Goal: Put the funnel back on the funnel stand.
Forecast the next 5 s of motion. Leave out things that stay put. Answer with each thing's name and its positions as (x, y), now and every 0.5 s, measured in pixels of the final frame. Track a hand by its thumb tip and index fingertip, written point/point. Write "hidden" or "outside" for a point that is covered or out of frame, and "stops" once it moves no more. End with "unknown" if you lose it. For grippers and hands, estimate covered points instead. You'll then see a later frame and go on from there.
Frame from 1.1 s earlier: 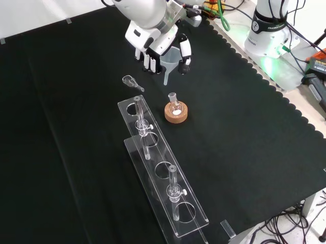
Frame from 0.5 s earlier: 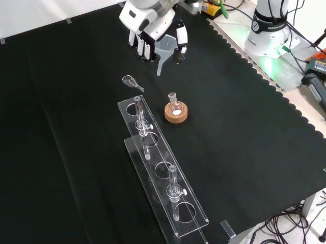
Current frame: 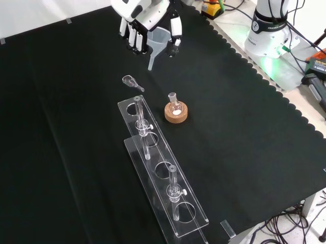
translucent plastic funnel: (157, 42) (149, 44) (143, 60) (141, 69) (139, 76) (137, 83) (135, 90) (134, 96) (133, 98) (132, 101) (131, 102)
white and black five-fingered robot hand: (170, 53)/(146, 51) (163, 55)/(138, 52) (158, 73)/(133, 72) (155, 82)/(131, 82) (154, 89)/(129, 90) (152, 94)/(127, 96) (150, 98)/(125, 103) (148, 97)/(123, 105) (152, 81)/(120, 88) (155, 65)/(117, 72) (157, 55)/(115, 63)

